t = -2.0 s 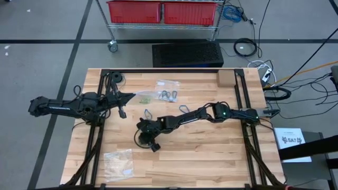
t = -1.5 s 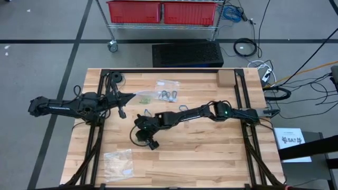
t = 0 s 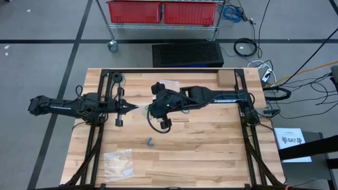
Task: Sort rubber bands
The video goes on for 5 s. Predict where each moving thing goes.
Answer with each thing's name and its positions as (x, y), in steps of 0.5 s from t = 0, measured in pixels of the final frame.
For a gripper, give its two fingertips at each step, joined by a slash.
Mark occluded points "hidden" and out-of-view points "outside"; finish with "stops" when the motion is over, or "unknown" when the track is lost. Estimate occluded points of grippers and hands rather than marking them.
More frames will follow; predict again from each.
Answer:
clear zip bag with green bands: (149, 108) (149, 109) (149, 109) (150, 109) (151, 110) (152, 110) (153, 111) (157, 112) (171, 120) (178, 129) (176, 131)
green rubber band: (148, 108) (149, 109) (149, 110) (149, 110) (149, 111) (149, 112) (150, 113) (151, 114) (165, 118) (172, 123) (170, 125)
robot's left gripper: (139, 107)/(139, 107) (139, 107)/(139, 107) (139, 107)/(139, 107) (139, 107)/(139, 107) (140, 108)/(140, 108) (141, 107)/(141, 107) (143, 105)/(143, 105) (151, 108)/(151, 108) (169, 123)/(169, 123) (176, 133)/(175, 136) (174, 123)/(174, 128)
robot's right gripper: (149, 108)/(149, 108) (149, 110)/(149, 110) (149, 107)/(149, 107) (148, 108)/(148, 108) (148, 108)/(148, 104) (157, 109)/(157, 108) (167, 119)/(167, 119) (179, 120)/(179, 120) (183, 123)/(183, 123) (187, 127)/(187, 127) (190, 128)/(190, 128)

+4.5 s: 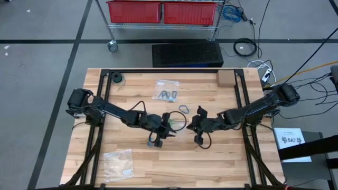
clear zip bag with green bands: (178, 129) (176, 131) (172, 131) (170, 132) (169, 135) (171, 140) (174, 134) (176, 132) (176, 132) (177, 133) (181, 135)
green rubber band: (172, 123) (170, 125) (168, 125) (163, 127) (162, 132) (166, 136) (168, 130) (168, 128) (168, 128) (169, 130) (174, 136)
robot's left gripper: (176, 133)/(175, 136) (174, 123)/(174, 128) (169, 111)/(169, 111) (166, 115)/(166, 115) (163, 121)/(163, 121) (163, 124)/(163, 125) (166, 120)/(166, 120) (166, 117)/(166, 117) (167, 115)/(167, 116) (168, 113)/(168, 113) (170, 117)/(170, 117)
robot's right gripper: (187, 127)/(187, 127) (190, 128)/(190, 128) (190, 122)/(190, 122) (179, 117)/(179, 117) (183, 137)/(183, 137) (186, 151)/(186, 151) (189, 139)/(189, 139) (189, 125)/(189, 125) (185, 123)/(188, 119) (183, 121)/(184, 119) (178, 119)/(178, 119)

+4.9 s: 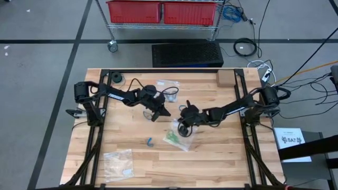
clear zip bag with green bands: (180, 136) (183, 132) (184, 130) (185, 128) (185, 128) (185, 127) (184, 125) stops
green rubber band: (173, 138) (177, 131) (179, 128) (179, 126) (179, 127) (178, 126) (178, 125) stops
robot's left gripper: (170, 115)/(170, 115) (173, 121)/(172, 123) (176, 117)/(174, 121) (177, 119)/(175, 123) (177, 120)/(176, 121) (177, 119)/(177, 119) stops
robot's right gripper: (178, 120)/(178, 120) (178, 119)/(178, 119) (182, 120)/(182, 120) (181, 120)/(181, 120) (181, 120)/(181, 120) (180, 124)/(181, 122) (177, 120)/(179, 116) (178, 116)/(178, 116) (181, 117)/(181, 117) (187, 119)/(187, 119) (183, 120)/(185, 116)

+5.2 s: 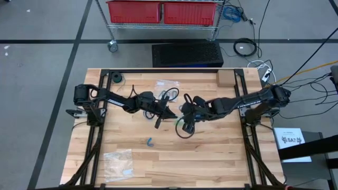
clear zip bag with green bands: (185, 122) (185, 122) (185, 121) (185, 121) (185, 121) (185, 119) (185, 116) (184, 113) (188, 106) (193, 98) (197, 91)
green rubber band: (179, 122) (179, 123) (179, 121) (179, 120) (179, 120) (180, 120) (181, 119) (182, 118) (186, 111) (191, 102) (194, 97)
robot's left gripper: (177, 118)/(177, 118) (177, 118)/(177, 118) (177, 116)/(177, 116) (177, 116)/(177, 116) (177, 116)/(177, 116) (177, 116)/(177, 116) (178, 113)/(178, 113) (178, 108)/(178, 108) (178, 109)/(178, 109) (178, 108)/(178, 110) (169, 100)/(169, 103)
robot's right gripper: (183, 118)/(185, 113) (183, 118)/(183, 116) (187, 119)/(188, 118) (195, 122)/(195, 121) (199, 123)/(200, 123) (202, 123)/(202, 123) (201, 121)/(203, 116) (193, 110)/(194, 106) (189, 109)/(189, 109) (196, 101)/(196, 101) (199, 90)/(199, 90)

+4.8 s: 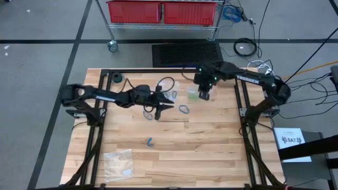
clear zip bag with green bands: (196, 93) (198, 89) (196, 87) stops
empty clear zip bag: (118, 165) (118, 165) (118, 165) (118, 165) (119, 165) (120, 163) (128, 151) (134, 133) (135, 130) (138, 129) (138, 129)
robot's left gripper: (174, 104)/(174, 108) (162, 95)/(163, 98) (155, 97)/(156, 100) (147, 114)/(147, 114) (133, 134)/(133, 134) (126, 150)/(126, 150) (137, 136)/(137, 136) (152, 114)/(152, 114) (147, 116)/(147, 116) (132, 137)/(132, 137) (127, 137)/(126, 141)
robot's right gripper: (198, 92)/(198, 92) (198, 84)/(198, 84) (197, 77)/(198, 74) (194, 79)/(194, 78) (181, 107)/(181, 107) (182, 125)/(182, 125) (186, 120)/(186, 120) (191, 117)/(191, 117) (193, 120)/(193, 120) stops

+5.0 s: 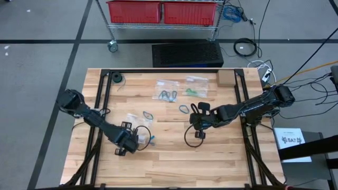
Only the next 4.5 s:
empty clear zip bag: (138, 129) (137, 127) (141, 126) (145, 121) (148, 118) (152, 116) (155, 114) (159, 111) (163, 112) (163, 114)
robot's left gripper: (127, 137)/(126, 141) (128, 136)/(128, 136) (133, 132)/(133, 132) (147, 119)/(147, 119) (151, 115)/(151, 115) (153, 113)/(153, 113) (153, 108)/(154, 108) (149, 98)/(149, 100) (149, 103)/(149, 105) (146, 106)/(146, 108)
robot's right gripper: (193, 121)/(193, 121) (193, 121)/(193, 121) (189, 123)/(189, 123) (176, 123)/(176, 123) (170, 120)/(171, 112) (167, 117)/(168, 112) (166, 111)/(166, 111) (170, 109)/(170, 109) (176, 109)/(176, 109) (175, 111)/(175, 111)

